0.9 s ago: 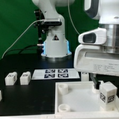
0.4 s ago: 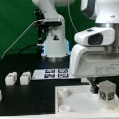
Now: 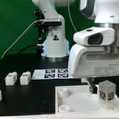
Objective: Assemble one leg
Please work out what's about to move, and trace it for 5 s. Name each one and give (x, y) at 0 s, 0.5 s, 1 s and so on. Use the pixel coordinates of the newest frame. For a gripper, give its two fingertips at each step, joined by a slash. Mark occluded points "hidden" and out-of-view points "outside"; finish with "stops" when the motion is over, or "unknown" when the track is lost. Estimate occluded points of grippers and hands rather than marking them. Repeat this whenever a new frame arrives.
gripper: (96, 93)/outside (103, 92)/(113, 93) (108, 92)/(108, 92) (106, 92)/(110, 93) (100, 87)/outside (97, 90)/outside (101, 90)/(113, 89) (102, 90)/(113, 91) (107, 91)/(114, 95) (111, 92)/(113, 97) (106, 89)/(117, 98)

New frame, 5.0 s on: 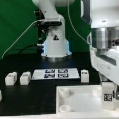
gripper: (106, 89)/(117, 98) (95, 88)/(118, 92) (101, 91)/outside (102, 92)/(113, 95) (102, 90)/(105, 95) (105, 90)/(104, 95) (103, 89)/(114, 99) (97, 92)/(118, 98) (98, 94)/outside (101, 94)/(110, 98) (103, 91)/(102, 97)

